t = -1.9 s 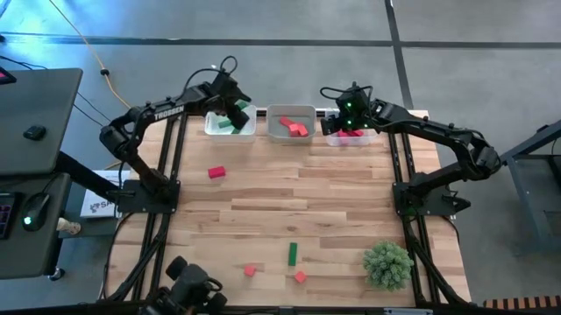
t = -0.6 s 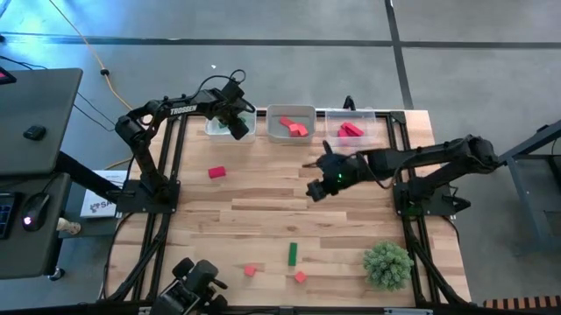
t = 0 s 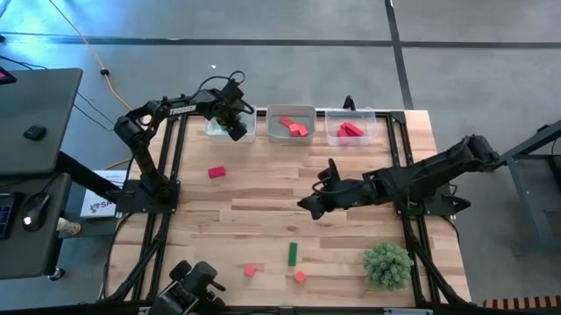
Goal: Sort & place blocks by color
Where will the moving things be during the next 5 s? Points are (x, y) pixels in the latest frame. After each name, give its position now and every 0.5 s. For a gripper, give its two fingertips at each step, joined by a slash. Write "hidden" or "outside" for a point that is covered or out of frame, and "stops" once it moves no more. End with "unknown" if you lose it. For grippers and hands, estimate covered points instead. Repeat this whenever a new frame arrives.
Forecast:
red cube: (300, 277) (300, 277) (300, 277) (300, 277) (300, 277) hidden hidden hidden hidden hidden (238, 209)
robot's left gripper: (229, 121)/(235, 128) (227, 113)/(234, 121) (232, 117)/(238, 125) (235, 120)/(240, 130) (235, 126)/(241, 134) (242, 150)/(247, 159) (245, 168)/(249, 178) (245, 169)/(249, 178) (245, 168)/(249, 177) (244, 160)/(248, 170) (238, 139)/(243, 149)
robot's right gripper: (298, 203)/(302, 201) (288, 195)/(290, 192) (279, 200)/(283, 195) (283, 237)/(288, 233) (292, 257)/(297, 253) (298, 273)/(305, 266) (297, 282)/(307, 271) (295, 284)/(305, 273) (297, 280)/(301, 275) (288, 257)/(292, 252) (275, 210)/(279, 205)

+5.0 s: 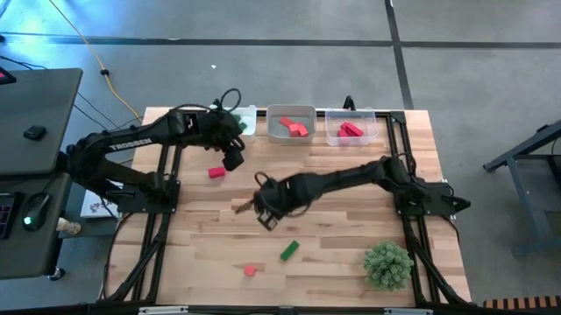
red cube: (238, 209) hidden hidden hidden hidden hidden hidden hidden hidden hidden (288, 131)
robot's left gripper: (238, 139)/(243, 149) (235, 131)/(240, 141) (235, 131)/(240, 141) (235, 131)/(240, 141) (237, 130)/(242, 140) (236, 130)/(242, 139) (237, 130)/(242, 140) (236, 130)/(242, 140) (235, 131)/(241, 141) (234, 136)/(240, 147) (233, 164)/(235, 177)
robot's right gripper: (275, 210)/(279, 205) (273, 172)/(278, 168) (280, 146)/(284, 142) (289, 122)/(293, 118) (297, 115)/(300, 112) (301, 124)/(305, 121) (302, 129)/(306, 125) (299, 133)/(304, 129) (298, 135)/(304, 128) (290, 119)/(296, 114) (289, 122)/(296, 117)

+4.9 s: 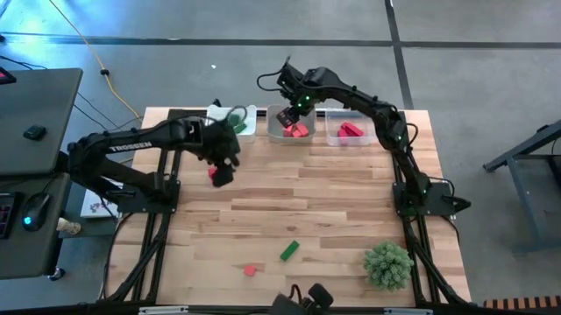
red cube: (250, 270) (250, 270) (250, 270) (250, 270) (250, 270) (250, 270) (250, 270) (250, 270) (250, 266) (253, 243) (255, 220)
robot's left gripper: (233, 158)/(235, 170) (233, 186)/(233, 199) (247, 207)/(243, 221) (248, 231)/(242, 245) (253, 246)/(247, 260) (249, 260)/(243, 274) (251, 261)/(245, 275) (251, 265)/(246, 277) (251, 266)/(248, 274) (254, 250)/(252, 256) (256, 220)/(254, 226)
robot's right gripper: (290, 120)/(297, 115) (286, 128)/(293, 122) (284, 129)/(292, 124) (284, 128)/(291, 124) (284, 128)/(291, 124) (282, 128)/(290, 123) (282, 127)/(290, 123) (281, 127)/(289, 122) (281, 126)/(289, 122) (281, 130)/(289, 125) (285, 133)/(292, 128)

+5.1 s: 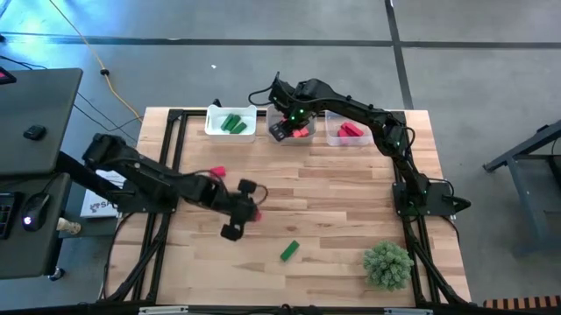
red cube: (256, 215) (254, 176) (251, 142) (251, 126) (253, 116) (254, 115) (257, 115) hidden hidden hidden hidden
robot's left gripper: (257, 213)/(255, 219) (256, 172)/(255, 178) (250, 139)/(250, 145) (251, 122)/(252, 128) (253, 114)/(255, 119) (255, 111)/(257, 117) (254, 110)/(258, 118) (251, 107)/(257, 116) (251, 107)/(257, 116) (246, 116)/(252, 124) (239, 123)/(245, 131)
robot's right gripper: (285, 135)/(292, 130) (281, 136)/(290, 130) (263, 137)/(270, 132) (257, 123)/(263, 120) (255, 116)/(261, 115) (255, 115)/(258, 114) (256, 116)/(258, 115) (276, 117)/(279, 114) (294, 103)/(297, 99) (296, 112)/(299, 108) (298, 122)/(300, 118)

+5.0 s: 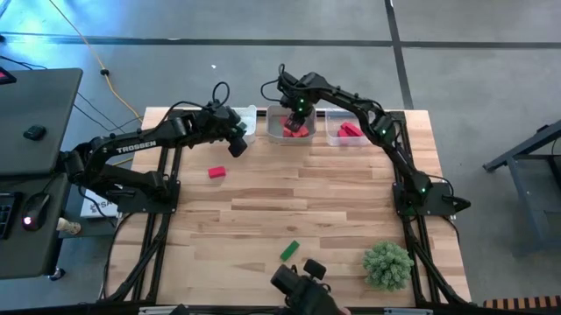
pink rectangular block: (216, 172) (216, 172) (216, 172) (216, 172) hidden hidden (217, 172) (220, 172) (222, 172) (226, 170) (234, 163)
robot's left gripper: (239, 123)/(245, 131) (230, 136)/(235, 145) (220, 150)/(225, 159) (218, 155)/(222, 164) (217, 156)/(221, 166) (209, 166)/(212, 176) (210, 166)/(213, 177) (209, 169)/(211, 180) (213, 170)/(214, 175) (221, 171)/(221, 176) (229, 166)/(230, 171)
robot's right gripper: (298, 122)/(300, 118) (299, 126)/(302, 122) (297, 130)/(302, 122) (293, 128)/(297, 120) (289, 128)/(295, 121) (281, 132)/(288, 125) (276, 142)/(283, 135) (274, 149)/(281, 141) (274, 150)/(281, 142) (274, 144)/(282, 137) (272, 134)/(279, 128)

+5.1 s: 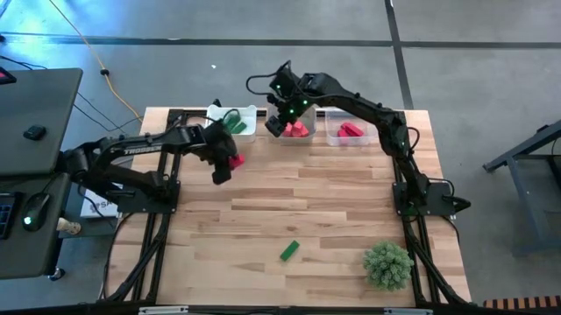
pink rectangular block: (236, 162) (245, 147) (249, 144) (250, 143) (250, 140) (250, 139) (254, 139) hidden hidden hidden hidden
robot's left gripper: (231, 163)/(232, 168) (241, 149)/(243, 154) (246, 143)/(247, 149) (251, 143)/(252, 150) (253, 137)/(254, 143) (251, 136)/(252, 143) (251, 133)/(253, 145) (250, 132)/(253, 145) (250, 132)/(253, 145) (247, 127)/(251, 140) (248, 125)/(252, 138)
robot's right gripper: (270, 132)/(277, 125) (258, 129)/(266, 126) (255, 135)/(264, 133) (253, 143)/(262, 140) (253, 142)/(262, 139) (254, 141)/(259, 139) (259, 141)/(264, 139) (278, 142)/(282, 138) (298, 138)/(302, 132) (305, 139)/(308, 133) (333, 134)/(337, 129)

